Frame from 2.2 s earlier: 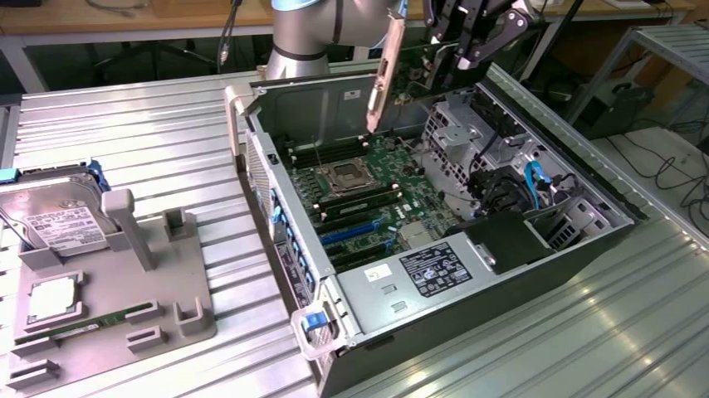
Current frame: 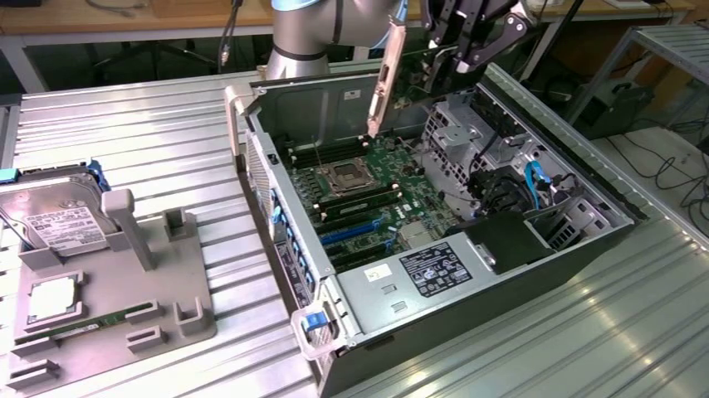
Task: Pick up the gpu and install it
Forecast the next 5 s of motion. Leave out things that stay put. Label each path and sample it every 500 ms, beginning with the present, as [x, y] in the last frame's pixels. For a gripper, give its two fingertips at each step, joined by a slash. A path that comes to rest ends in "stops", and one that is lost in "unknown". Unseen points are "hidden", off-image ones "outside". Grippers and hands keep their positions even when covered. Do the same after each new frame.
green graphics card with metal bracket: [428, 73] [424, 85] [421, 95] [417, 104] [414, 111] [411, 116] [408, 121] [405, 126] [402, 130] [398, 137] [394, 143]
gripper: [436, 81]/[448, 91] [434, 86]/[446, 95] [429, 101]/[440, 110] [427, 106]/[438, 115] [424, 112]/[434, 122] [421, 118]/[431, 127] [419, 124]/[428, 133] [415, 129]/[423, 139] [412, 135]/[420, 144] [408, 141]/[416, 151] [405, 147]/[413, 156]

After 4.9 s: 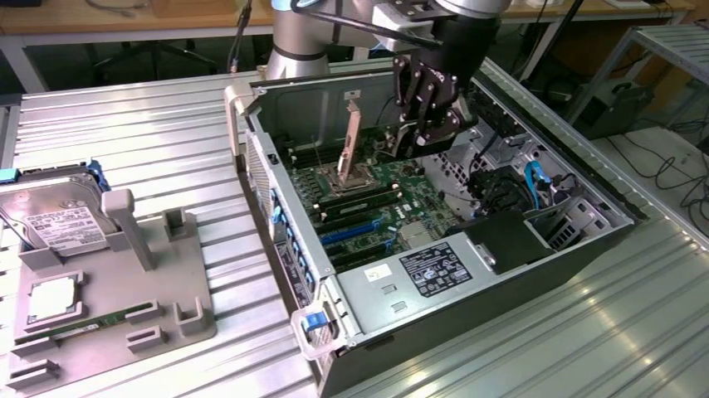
green graphics card with metal bracket: [394, 142] [391, 147] [387, 153] [384, 158] [383, 163] [381, 167] [378, 170] [375, 175] [370, 180] [366, 185] [361, 190]
gripper: [406, 146]/[413, 155] [404, 152]/[411, 161] [398, 157]/[405, 166] [394, 162]/[401, 171] [392, 167]/[399, 176] [391, 170]/[398, 179] [391, 172]/[397, 181] [386, 177]/[392, 186] [377, 183]/[383, 192] [374, 188]/[380, 197] [367, 193]/[374, 202]

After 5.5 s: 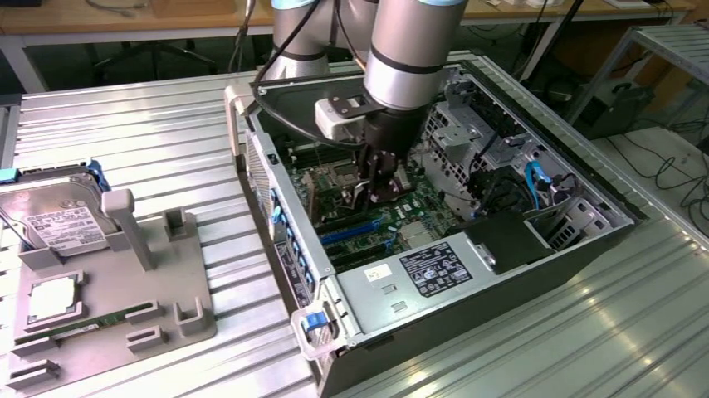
green graphics card with metal bracket: [357, 196] [354, 199] [351, 203] [349, 206] [346, 209] stops
gripper: [364, 198]/[370, 207] [359, 202]/[365, 211] [358, 208]/[364, 217] [357, 211]/[362, 220] stops

